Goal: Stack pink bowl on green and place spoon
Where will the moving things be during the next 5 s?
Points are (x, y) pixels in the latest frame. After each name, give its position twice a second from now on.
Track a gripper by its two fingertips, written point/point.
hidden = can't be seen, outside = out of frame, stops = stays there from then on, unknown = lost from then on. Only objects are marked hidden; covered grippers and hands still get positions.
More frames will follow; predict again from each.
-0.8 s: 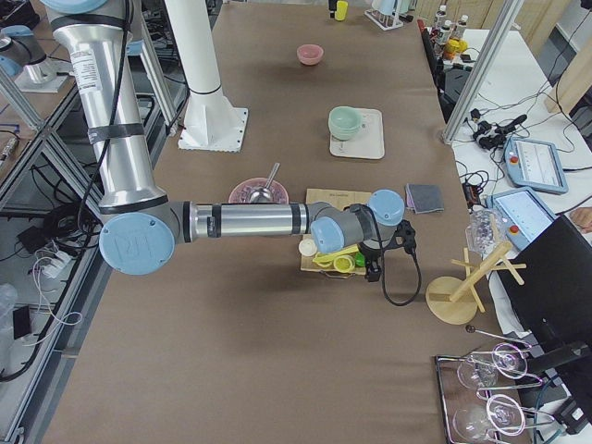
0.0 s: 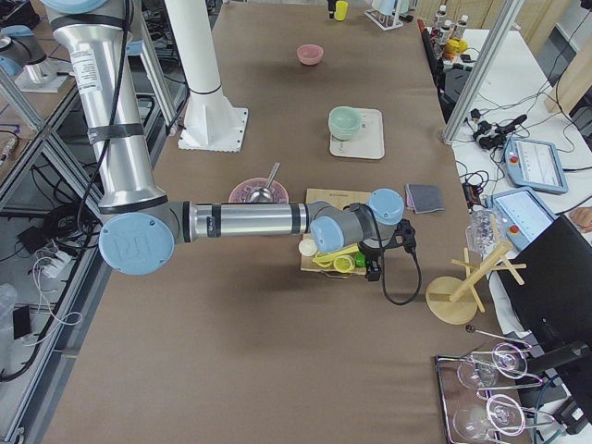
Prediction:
small pink bowl: (310, 55) (310, 55) (310, 55) (310, 55) (310, 55) (310, 55) (324, 63) (333, 73) (340, 84) (345, 90) hidden
robot's left gripper: (332, 10)/(330, 17) (332, 10)/(330, 17) (329, 16)/(328, 22) (319, 31)/(316, 37) (311, 42)/(308, 48) (308, 47)/(306, 50) (321, 57)/(321, 57) (339, 64)/(339, 64) (341, 73)/(341, 74) (342, 89)/(342, 89) (342, 100)/(342, 101)
robot's right gripper: (362, 249)/(368, 276) (362, 249)/(368, 276) (361, 243)/(366, 269) (360, 236)/(365, 261) (357, 234)/(362, 259) (355, 232)/(360, 257) (354, 220)/(357, 244) (348, 215)/(349, 237) (344, 220)/(345, 237) (345, 226)/(345, 230) (357, 187)/(357, 188)

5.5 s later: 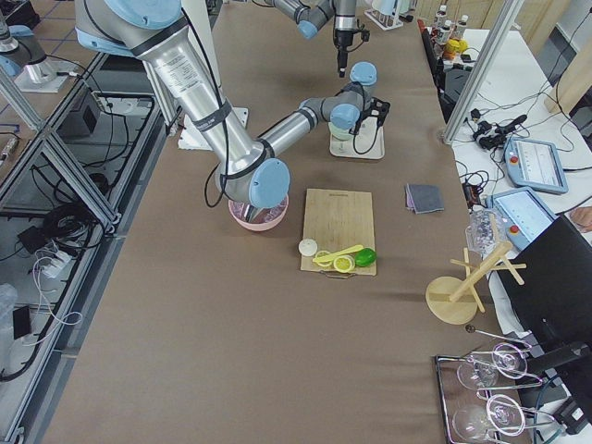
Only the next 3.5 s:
robot's left gripper: (339, 73)/(340, 77) (337, 58)/(338, 61) (334, 50)/(334, 55) (332, 31)/(329, 38) (325, 22)/(320, 30) stops
robot's right gripper: (356, 134)/(355, 135) (351, 116)/(350, 117) (357, 126)/(353, 137) (367, 170)/(362, 192) (359, 232)/(362, 257) (353, 251)/(357, 279) stops

